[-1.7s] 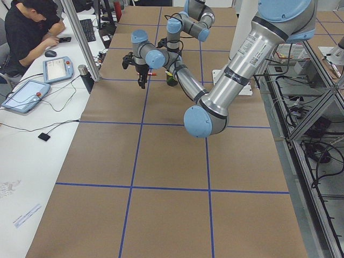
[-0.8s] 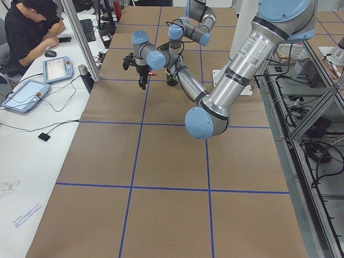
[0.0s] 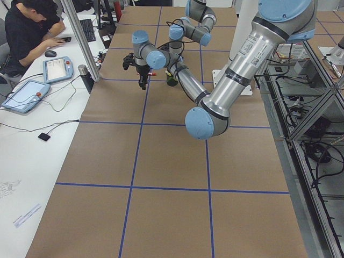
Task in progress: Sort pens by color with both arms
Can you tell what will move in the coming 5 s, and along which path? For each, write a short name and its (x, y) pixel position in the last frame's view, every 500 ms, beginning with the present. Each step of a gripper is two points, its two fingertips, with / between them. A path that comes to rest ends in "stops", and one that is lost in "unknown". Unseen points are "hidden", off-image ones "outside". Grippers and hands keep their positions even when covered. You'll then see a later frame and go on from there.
green marker pen: (171, 77) (171, 77) (171, 77) (172, 77) (172, 76) (173, 74) (169, 65) (166, 56) hidden hidden hidden
robot's right gripper: (173, 76)/(178, 72) (173, 76)/(178, 73) (174, 76)/(177, 73) (174, 76)/(177, 74) (175, 75)/(177, 74) (176, 73)/(177, 72) (176, 68)/(178, 67) (169, 60)/(170, 59) (158, 54)/(159, 53) (148, 59)/(149, 58) (143, 63)/(143, 62)

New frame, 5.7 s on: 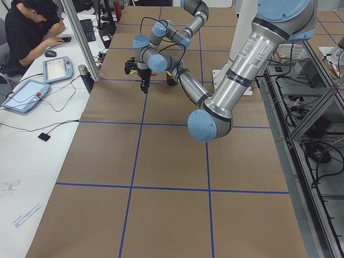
robot's left gripper: (146, 93)/(148, 87) (146, 93)/(148, 87) (146, 92)/(148, 86) (152, 86)/(153, 80) (160, 79)/(160, 73) (167, 74)/(167, 68) (166, 71)/(165, 65) (165, 72)/(164, 66) (164, 71)/(163, 66) (164, 72)/(164, 67) (166, 73)/(166, 68)
robot's right gripper: (143, 69)/(144, 67) (144, 71)/(145, 65) (145, 66)/(146, 59) (148, 56)/(148, 50) (149, 49)/(149, 42) (150, 46)/(150, 39) stops

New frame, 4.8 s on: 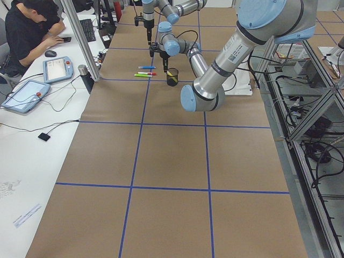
yellow marker pen: (171, 76) (171, 76) (171, 76) (171, 76) (172, 76) (172, 75) (172, 73) (170, 66) (163, 66) (152, 68) (143, 71)
robot's left gripper: (165, 72)/(165, 67) (167, 73)/(167, 68) (167, 73)/(167, 69) (167, 74)/(167, 70) (166, 74)/(166, 70) (166, 73)/(166, 71) (168, 69)/(168, 67) (166, 63)/(166, 61) (154, 56)/(154, 54) (140, 58)/(140, 57) (137, 67)/(137, 65)

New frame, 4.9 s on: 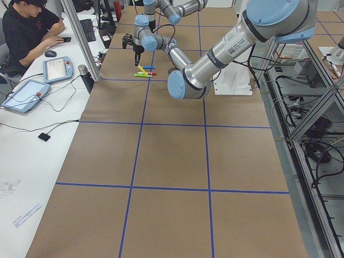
yellow marker pen: (143, 70) (146, 75) (146, 80) stops
robot's left gripper: (137, 66)/(137, 64) (140, 72)/(140, 70) (143, 73)/(144, 71) (144, 72)/(144, 69) (141, 70)/(142, 64) (130, 85)/(135, 75) (120, 112)/(129, 100) (117, 148)/(129, 134) (124, 170)/(136, 154) (131, 181)/(142, 164) (137, 189)/(148, 171)
robot's right gripper: (152, 46)/(152, 40) (152, 47)/(152, 40) (152, 47)/(152, 40) (152, 46)/(152, 40) (151, 46)/(151, 40) (148, 39)/(148, 34) (148, 27)/(148, 23) (151, 17)/(150, 13) (158, 9)/(157, 5) (162, 5)/(162, 1) (165, 5)/(165, 2)

